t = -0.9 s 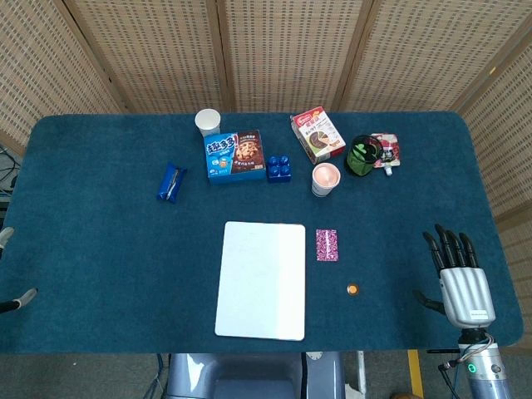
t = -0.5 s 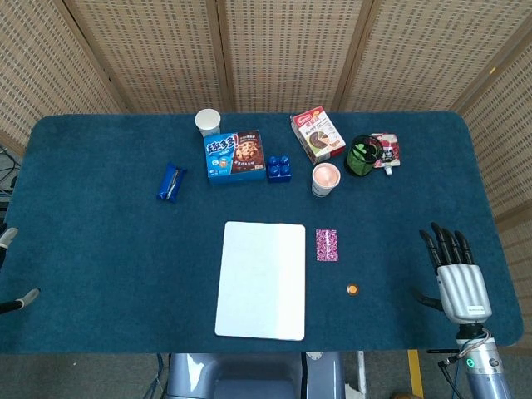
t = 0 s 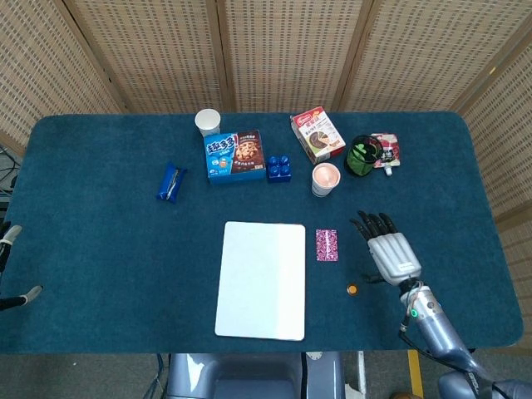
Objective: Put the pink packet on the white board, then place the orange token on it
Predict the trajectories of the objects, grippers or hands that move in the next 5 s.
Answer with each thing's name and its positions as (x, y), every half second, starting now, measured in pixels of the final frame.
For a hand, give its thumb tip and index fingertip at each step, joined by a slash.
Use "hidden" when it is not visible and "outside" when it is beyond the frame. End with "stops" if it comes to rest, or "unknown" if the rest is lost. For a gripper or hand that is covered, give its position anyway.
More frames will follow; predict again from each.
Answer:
pink patterned packet: (327, 245) (327, 245) (327, 245) (327, 245) (327, 245) (327, 245) (327, 245) (327, 242) (324, 239) (309, 248) (292, 260)
left robot hand: (42, 288)/(20, 227) (43, 283)/(23, 223) (44, 281)/(25, 221) (46, 281)/(29, 222) stops
right robot hand: (362, 277)/(351, 220) (341, 264)/(331, 220) (330, 259)/(320, 221) (337, 265)/(326, 226) (336, 264)/(324, 228) (336, 264)/(324, 228) (336, 263)/(324, 227) (336, 261)/(325, 226) (335, 261)/(323, 224) (315, 266)/(306, 231) (303, 278)/(289, 234)

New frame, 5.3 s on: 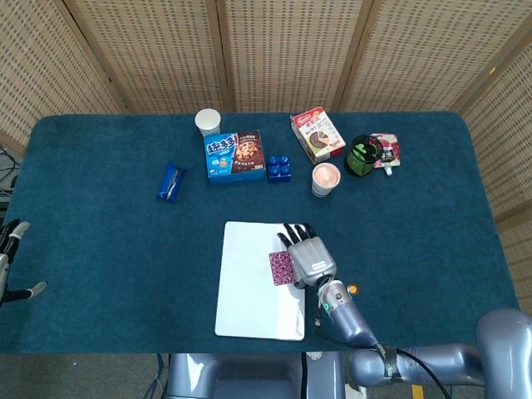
round orange token: (352, 289) hidden (352, 289) (352, 289) (352, 289) (352, 289) (351, 291) (335, 283) (308, 273) (285, 265) (285, 259)
right robot hand: (296, 285)/(279, 236) (327, 285)/(319, 252) (354, 296)/(346, 270) (359, 297)/(350, 274) (358, 297)/(350, 275) (356, 296)/(350, 279) (354, 297)/(349, 281) (338, 289)/(333, 273) (311, 281)/(305, 263) (289, 275)/(281, 255) (298, 267)/(287, 237)

